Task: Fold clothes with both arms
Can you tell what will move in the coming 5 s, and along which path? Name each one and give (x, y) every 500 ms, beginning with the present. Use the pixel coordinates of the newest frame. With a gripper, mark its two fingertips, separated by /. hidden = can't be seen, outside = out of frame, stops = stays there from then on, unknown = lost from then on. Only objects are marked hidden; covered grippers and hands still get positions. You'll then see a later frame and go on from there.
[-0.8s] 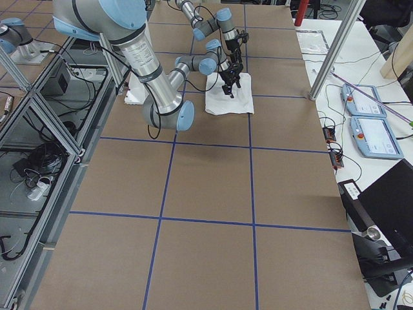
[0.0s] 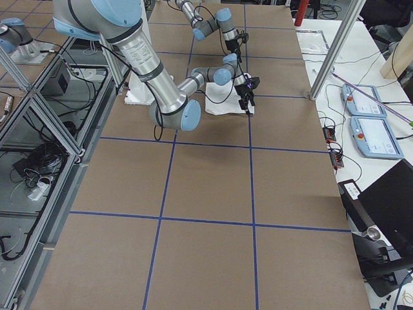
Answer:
robot's left gripper: (240, 64)/(237, 70) (239, 68)/(237, 74) (238, 74)/(236, 80) (238, 80)/(236, 87) (247, 75)/(246, 83) (257, 67)/(258, 75) (255, 52)/(254, 60) (245, 19)/(239, 26) outside outside outside
robot's right gripper: (253, 107)/(249, 114) (259, 103)/(255, 111) (258, 98)/(254, 108) (258, 99)/(254, 108) (257, 101)/(254, 110) (257, 100)/(253, 109) (254, 97)/(252, 108) (250, 113)/(251, 126) (232, 157)/(237, 175) (199, 192)/(200, 214) (194, 196)/(194, 220)

